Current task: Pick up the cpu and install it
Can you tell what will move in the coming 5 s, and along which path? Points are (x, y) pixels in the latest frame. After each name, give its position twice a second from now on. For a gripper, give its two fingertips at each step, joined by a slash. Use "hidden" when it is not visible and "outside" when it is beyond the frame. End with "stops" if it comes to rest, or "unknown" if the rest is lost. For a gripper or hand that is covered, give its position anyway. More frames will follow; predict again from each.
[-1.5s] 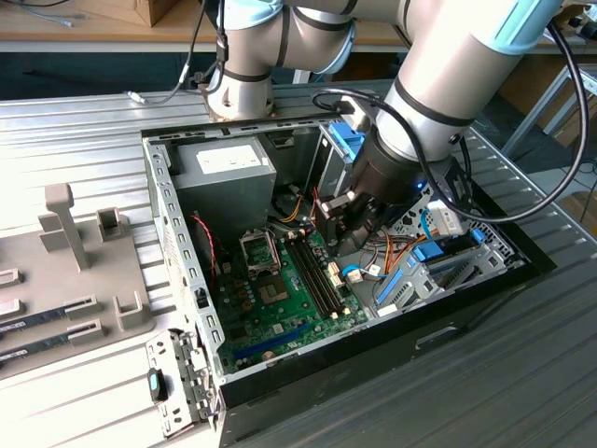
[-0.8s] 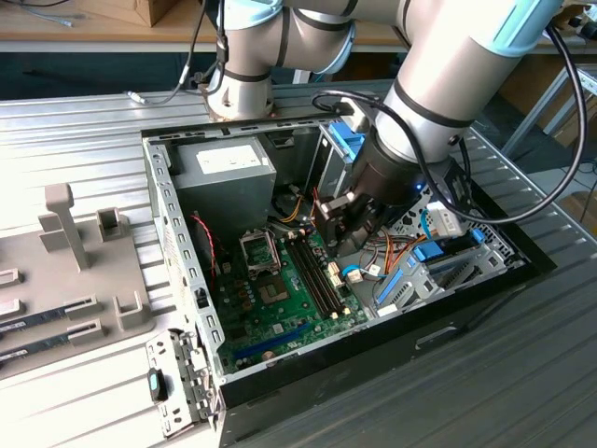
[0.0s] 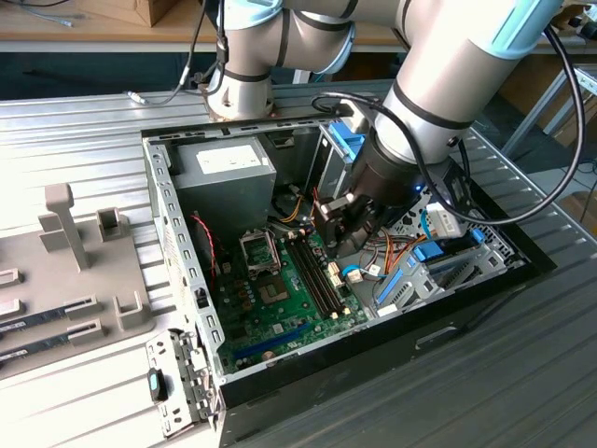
small square CPU chip: (338, 250) (337, 251) (337, 251) (337, 252) (336, 253) (335, 254) (334, 254) (332, 254) (328, 254) (322, 253) (316, 252)
gripper: (353, 245)/(329, 251) (352, 245)/(329, 252) (352, 246)/(328, 253) (352, 247)/(328, 253) (351, 248)/(328, 254) (351, 248)/(327, 255) (350, 249)/(326, 256) (347, 249)/(323, 256) (344, 248)/(320, 255) (339, 247)/(315, 254) (331, 246)/(307, 253)

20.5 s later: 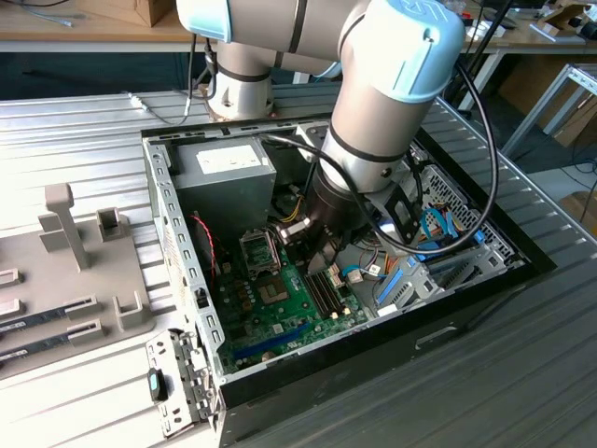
small square CPU chip: (307, 267) (308, 269) (309, 270) (308, 272) (304, 274) (298, 276) (293, 277) (289, 278) (285, 279) (281, 281) (277, 282)
gripper: (325, 261)/(301, 268) (325, 262)/(301, 269) (325, 262)/(301, 270) (326, 265)/(302, 273) (321, 267)/(296, 275) (315, 269)/(290, 277) (310, 270)/(285, 277) (307, 272)/(282, 279) (304, 274)/(278, 281) (300, 275)/(274, 282) (294, 277)/(268, 284)

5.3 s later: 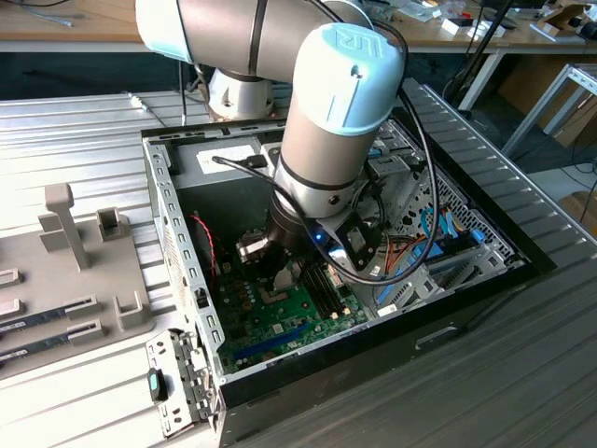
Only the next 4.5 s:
gripper: (293, 278)/(267, 285) (287, 285)/(262, 292) (286, 287)/(262, 294) (285, 287)/(261, 294) (285, 288)/(260, 295) (285, 288)/(260, 295) (286, 287)/(259, 295) stops

